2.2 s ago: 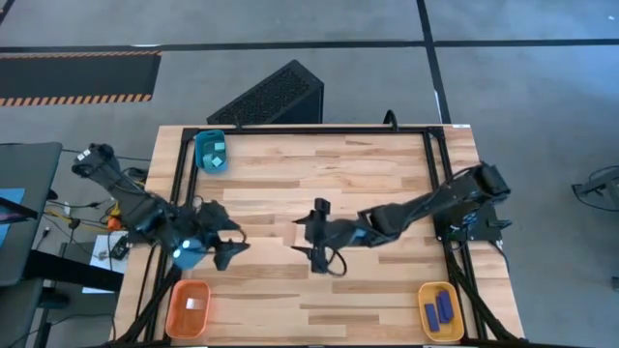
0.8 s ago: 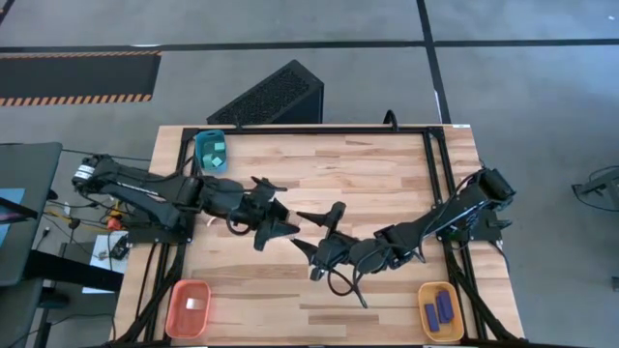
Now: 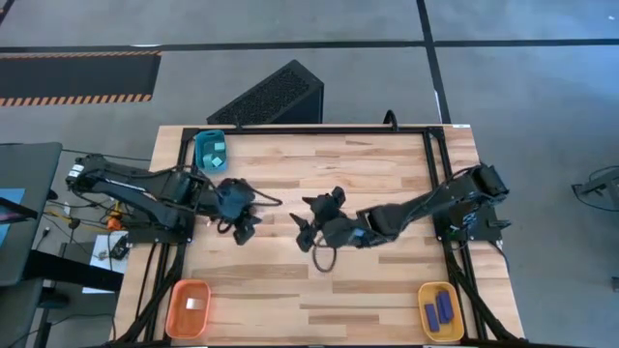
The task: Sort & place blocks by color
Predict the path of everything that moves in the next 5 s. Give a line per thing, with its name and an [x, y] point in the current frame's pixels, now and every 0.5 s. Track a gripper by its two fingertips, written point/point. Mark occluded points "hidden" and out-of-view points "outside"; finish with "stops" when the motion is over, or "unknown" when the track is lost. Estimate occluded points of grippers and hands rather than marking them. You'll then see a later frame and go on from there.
rectangular wooden block: hidden hidden [196, 285] [182, 303] [177, 311] [180, 311] [185, 314] [191, 317] stops
robot's left gripper: [258, 212]/[260, 218] [216, 252]/[218, 259] [191, 282]/[192, 289] [172, 307]/[172, 315] [170, 315]/[169, 324] [173, 297]/[174, 314] [176, 290]/[179, 311] [208, 260]/[209, 278] [215, 238]/[216, 251] [221, 221]/[221, 236] [219, 208]/[224, 220]
robot's right gripper: [290, 215]/[302, 199] [290, 207]/[303, 196] [274, 234]/[284, 224] [252, 244]/[261, 233] [251, 238]/[261, 226] [234, 256]/[241, 241] [219, 249]/[224, 232] [229, 253]/[235, 239] [228, 249]/[236, 236] [220, 235]/[225, 219] [219, 223]/[223, 206]

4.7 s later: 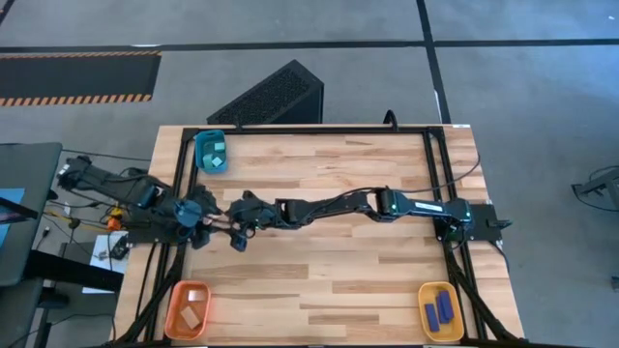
robot's left gripper: [221, 216]/[223, 230] [224, 202]/[230, 213] [233, 195]/[240, 204] [227, 180]/[234, 191] [233, 168]/[240, 179] [230, 167]/[237, 176] [217, 176]/[225, 184] [205, 190]/[214, 198] [210, 204]/[218, 210] [209, 207]/[217, 213] [208, 215]/[215, 223]
robot's right gripper: [220, 230]/[225, 214] [222, 222]/[227, 206] [227, 220]/[231, 205] [222, 212]/[227, 197] [223, 213]/[226, 196] [226, 216]/[230, 200] [229, 224]/[230, 208] [227, 226]/[229, 210] [240, 188]/[246, 172] [284, 161]/[292, 151] [309, 181]/[318, 174]

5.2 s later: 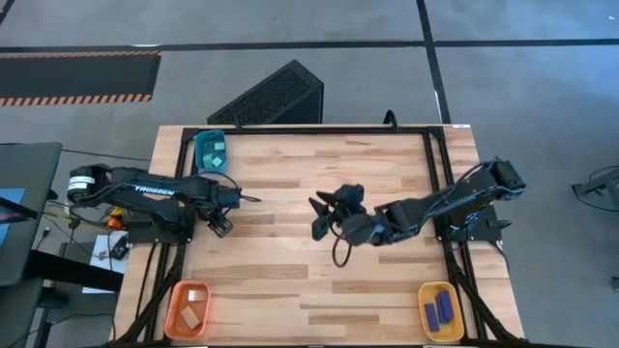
pale wooden block: hidden hidden hidden [257, 225] hidden hidden hidden [222, 278] [219, 274] [198, 296] [200, 303]
robot's left gripper: [211, 217]/[217, 223] [213, 215]/[217, 219] [243, 202]/[247, 206] [256, 224]/[258, 230] [224, 261]/[224, 268] [222, 261]/[221, 268] [233, 264]/[232, 272] [223, 275]/[221, 282] [221, 269]/[219, 278] [199, 293]/[196, 301] [197, 298]/[194, 309]
robot's right gripper: [309, 196]/[317, 189] [330, 188]/[333, 184] [362, 194]/[363, 193] [363, 203]/[363, 202] [358, 189]/[359, 189] [339, 191]/[339, 191] [333, 196]/[333, 195] [331, 191]/[332, 191] [330, 182]/[330, 182] stops

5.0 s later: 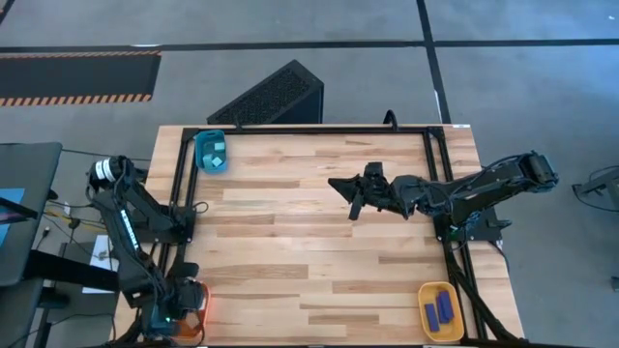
robot's left gripper: [197, 298]/[194, 309] [214, 282]/[209, 303] [278, 217]/[277, 225] [279, 171]/[279, 171] [274, 150]/[274, 150] [252, 143]/[252, 143] [237, 154]/[237, 154] [234, 167]/[234, 167] [233, 173]/[233, 173] [232, 179]/[232, 179] [233, 185]/[233, 185]
robot's right gripper: [328, 181]/[328, 181] [339, 180]/[340, 179] [371, 204]/[371, 204] [367, 195]/[367, 194] [372, 196]/[372, 195] [374, 193]/[374, 192] [381, 208]/[380, 208] [386, 219]/[385, 219] [381, 203]/[381, 203] [392, 200]/[392, 200] [401, 209]/[401, 209]

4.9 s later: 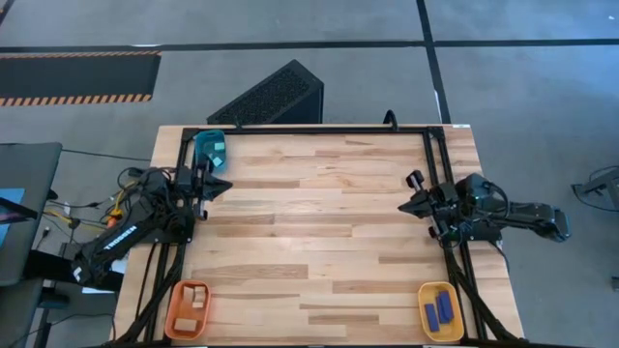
robot's right gripper: [399, 208]/[399, 208] [392, 202]/[392, 202] [386, 204]/[386, 203] stops

